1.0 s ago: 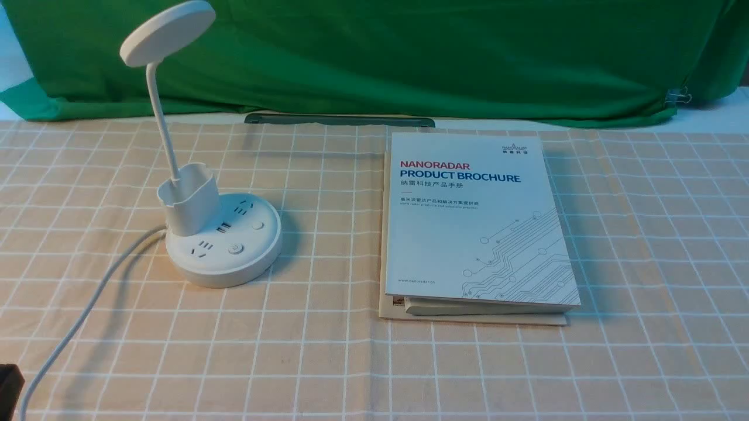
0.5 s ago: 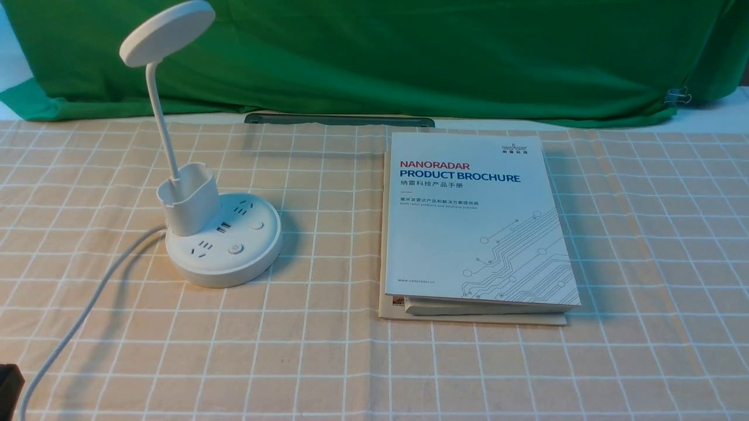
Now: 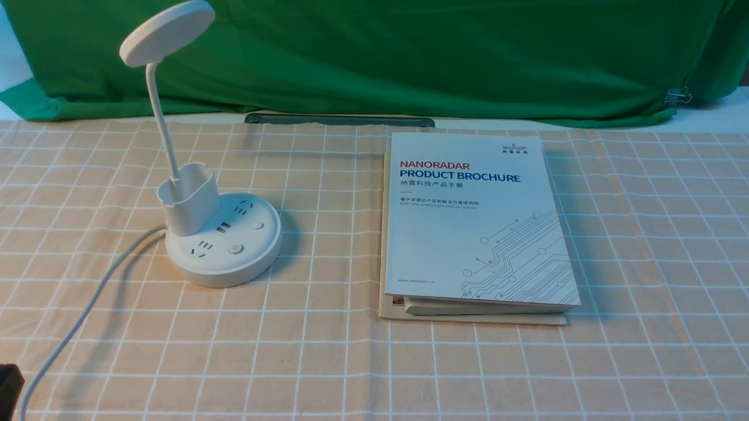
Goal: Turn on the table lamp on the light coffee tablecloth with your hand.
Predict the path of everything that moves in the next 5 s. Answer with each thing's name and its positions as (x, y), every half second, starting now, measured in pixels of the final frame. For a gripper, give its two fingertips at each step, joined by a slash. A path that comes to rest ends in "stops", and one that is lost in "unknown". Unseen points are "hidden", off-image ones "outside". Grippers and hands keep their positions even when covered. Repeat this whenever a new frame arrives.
robot's left gripper: (18, 372)/(18, 372) (12, 366)/(12, 366) outside outside (268, 242)/(268, 242) (277, 219)/(277, 219) (265, 195)/(265, 195) (274, 201)/(274, 201) (274, 210)/(274, 210) (274, 212)/(274, 212) (280, 215)/(280, 215)

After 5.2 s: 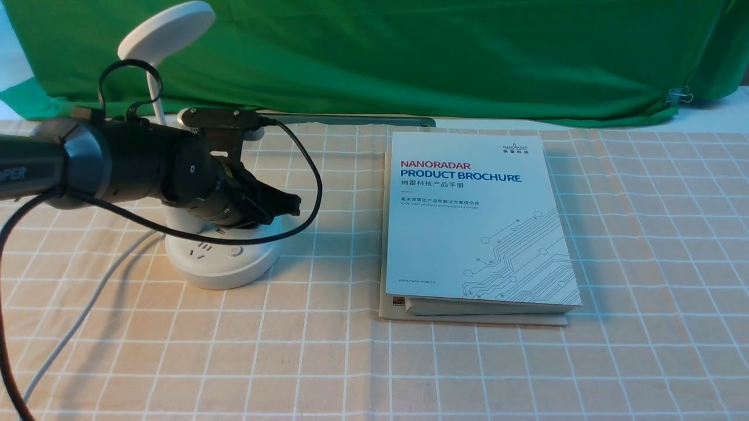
robot's left gripper: (277, 210)/(277, 210) (274, 218)/(274, 218) (277, 223)/(277, 224) (291, 218)/(291, 218) (202, 259)/(202, 260) (127, 210)/(128, 210) outside (36, 375)/(36, 375) stops

